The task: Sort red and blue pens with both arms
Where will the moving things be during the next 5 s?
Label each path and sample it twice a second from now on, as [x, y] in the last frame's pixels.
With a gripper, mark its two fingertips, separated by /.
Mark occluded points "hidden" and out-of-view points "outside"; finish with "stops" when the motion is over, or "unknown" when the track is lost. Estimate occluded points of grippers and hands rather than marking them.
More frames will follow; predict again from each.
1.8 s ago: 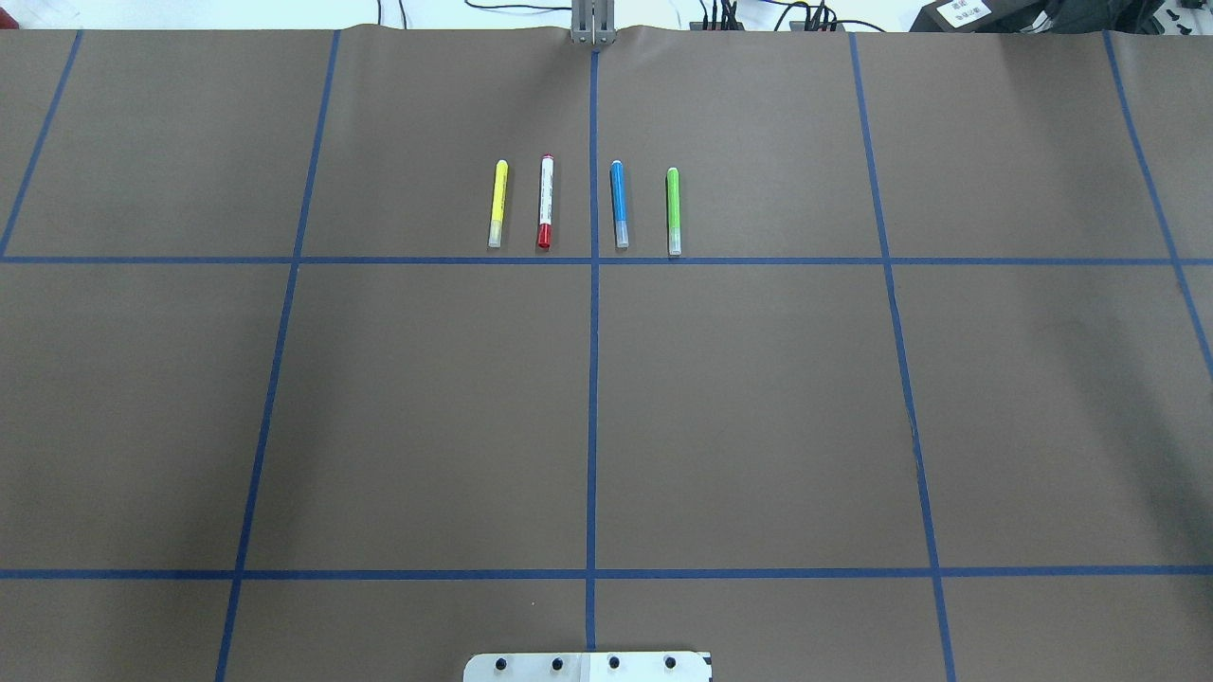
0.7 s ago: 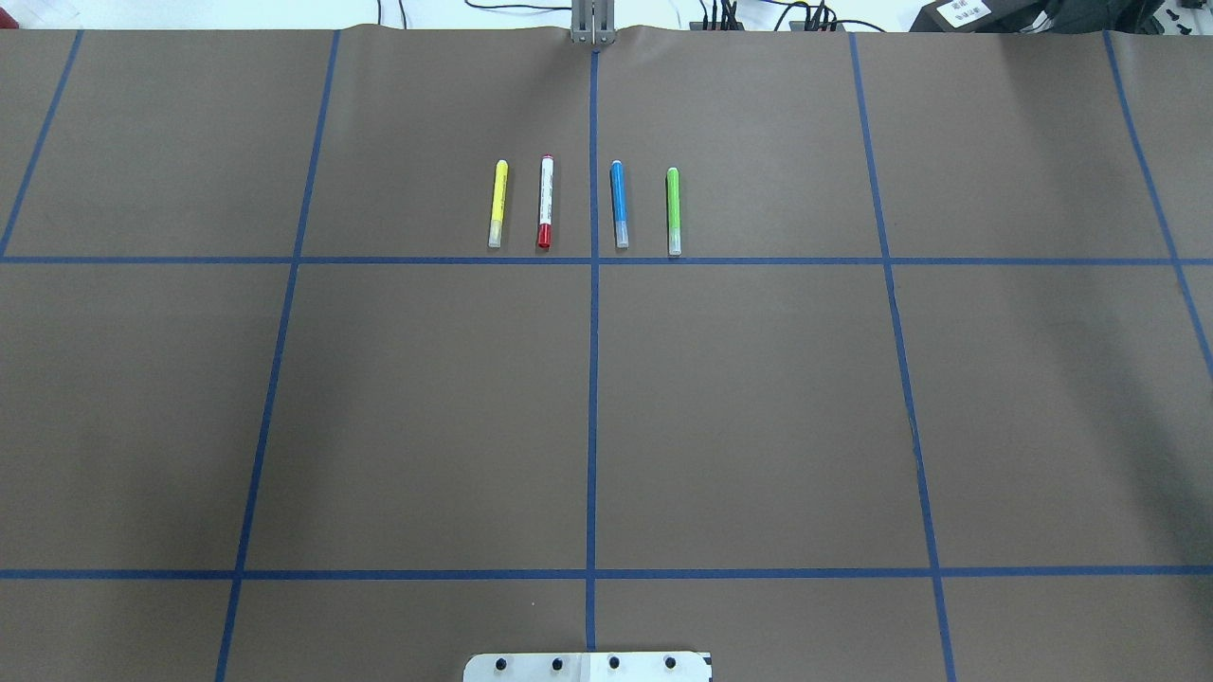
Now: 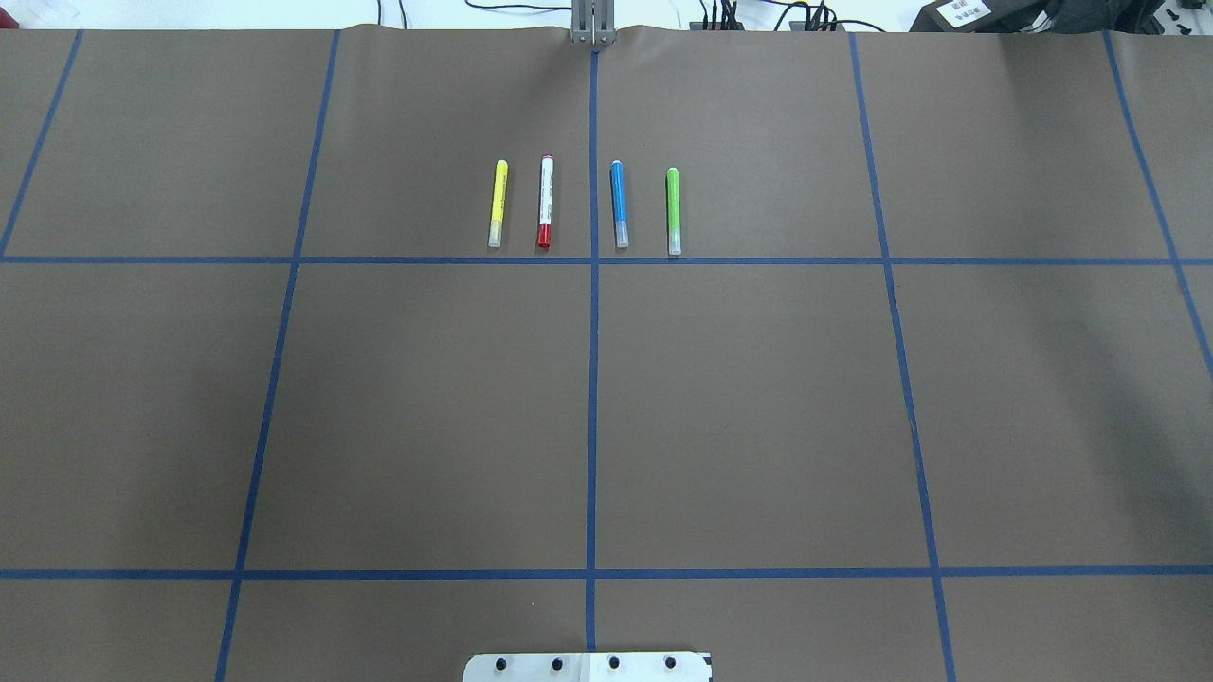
left gripper: outside [80, 112]/[146, 134] [238, 141]/[304, 163] [393, 171]/[459, 190] [457, 193]/[524, 204] [507, 212]/[572, 218] [518, 226]/[570, 231] [524, 231]/[567, 236] [525, 231]/[563, 235] stops

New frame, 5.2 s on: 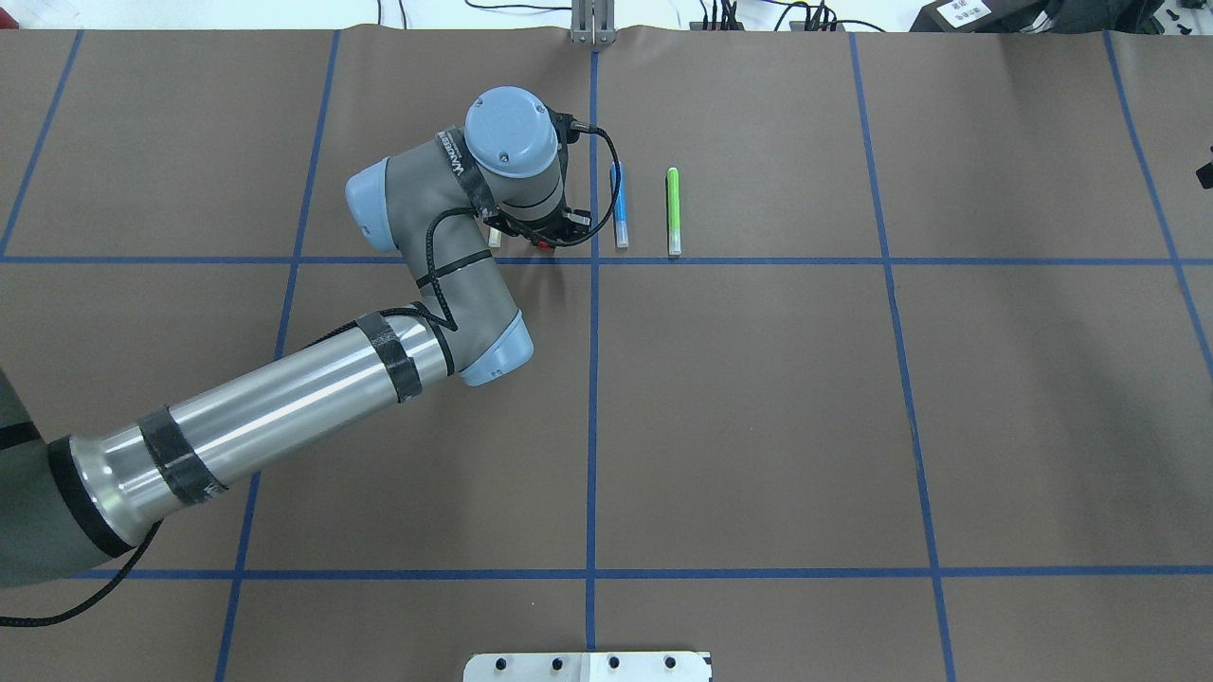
white pen with red cap: [546, 201] [554, 187] [515, 167] [433, 144] [211, 115] hidden hidden hidden hidden hidden hidden
left gripper: [534, 233]/[553, 235] [543, 218]/[564, 221] [497, 197]/[519, 203] [404, 175]/[426, 184] [162, 149]/[183, 165] outside outside outside outside outside outside

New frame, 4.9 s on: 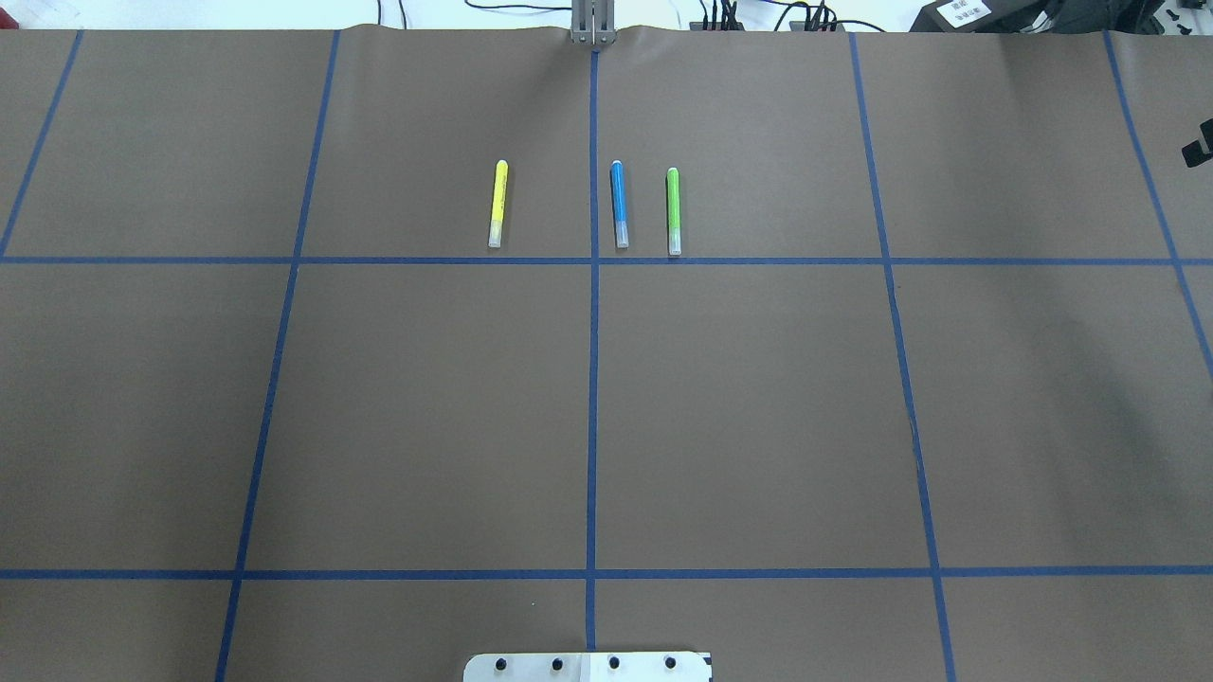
right gripper: [1186, 165]/[1211, 163] [1189, 165]/[1211, 163] [1190, 165]/[1211, 163] [1188, 161]/[1211, 159] [1185, 161]/[1211, 159] [1172, 162]/[1211, 160] [1154, 168]/[1211, 167] [1079, 172]/[1149, 173] [963, 175]/[1043, 178] [810, 172]/[892, 180] [664, 169]/[737, 176]

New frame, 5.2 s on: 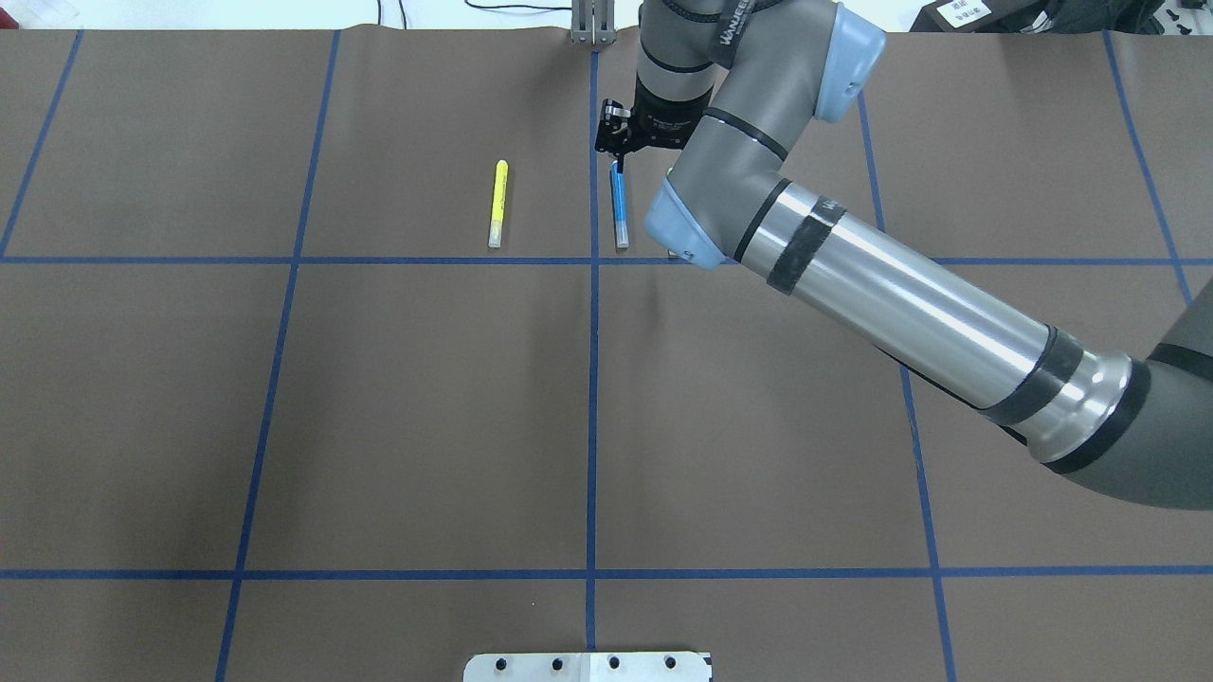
blue pen: [620, 205] [620, 205] [620, 205] [620, 205] [620, 205] [620, 205] [620, 205] [619, 205] [616, 200] [608, 174] [656, 89]
right gripper: [620, 169]/[690, 174] [590, 194]/[652, 197] [596, 216]/[645, 218] [601, 230]/[639, 231] [606, 236]/[637, 236] [608, 239]/[635, 239] [608, 241]/[633, 241] [608, 243]/[630, 243] [606, 239]/[625, 239] [600, 214]/[619, 214] [645, 136]/[663, 139]

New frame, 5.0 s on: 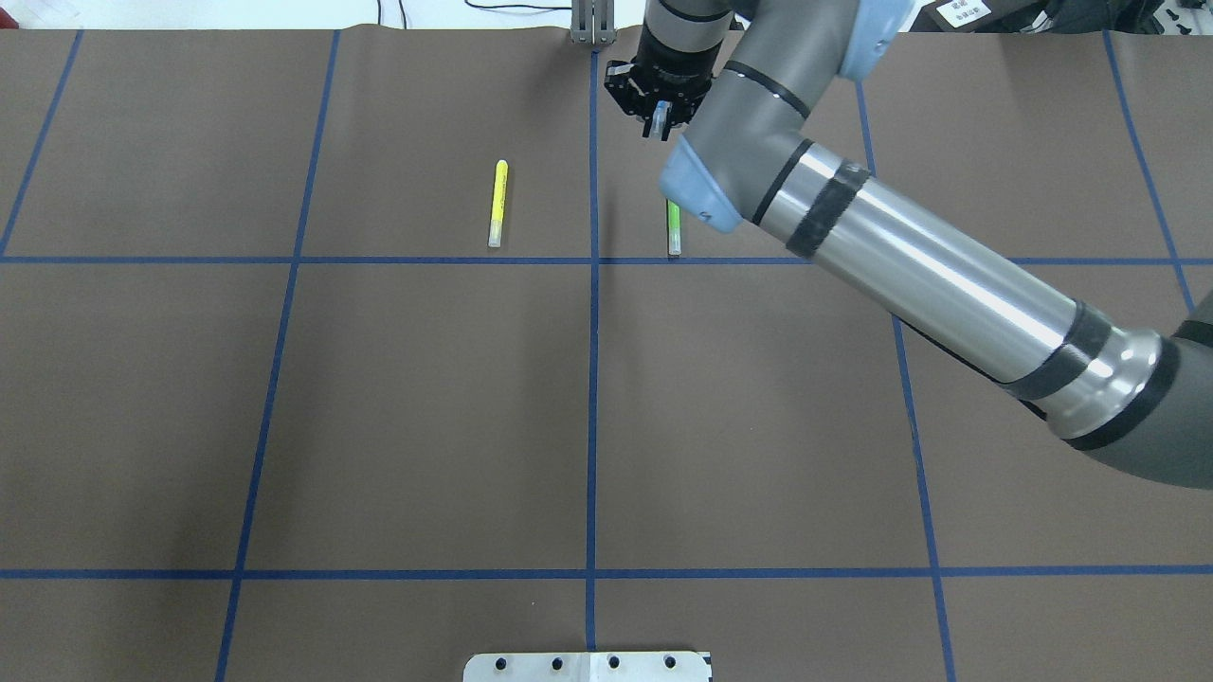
blue pen: [658, 85] [819, 73] [1002, 90] [1149, 106] hidden hidden hidden hidden hidden hidden hidden
right gripper: [646, 133]/[665, 136] [811, 126]/[832, 128] [1005, 146]/[1025, 147] [1160, 165]/[1181, 165] outside outside outside outside outside outside outside

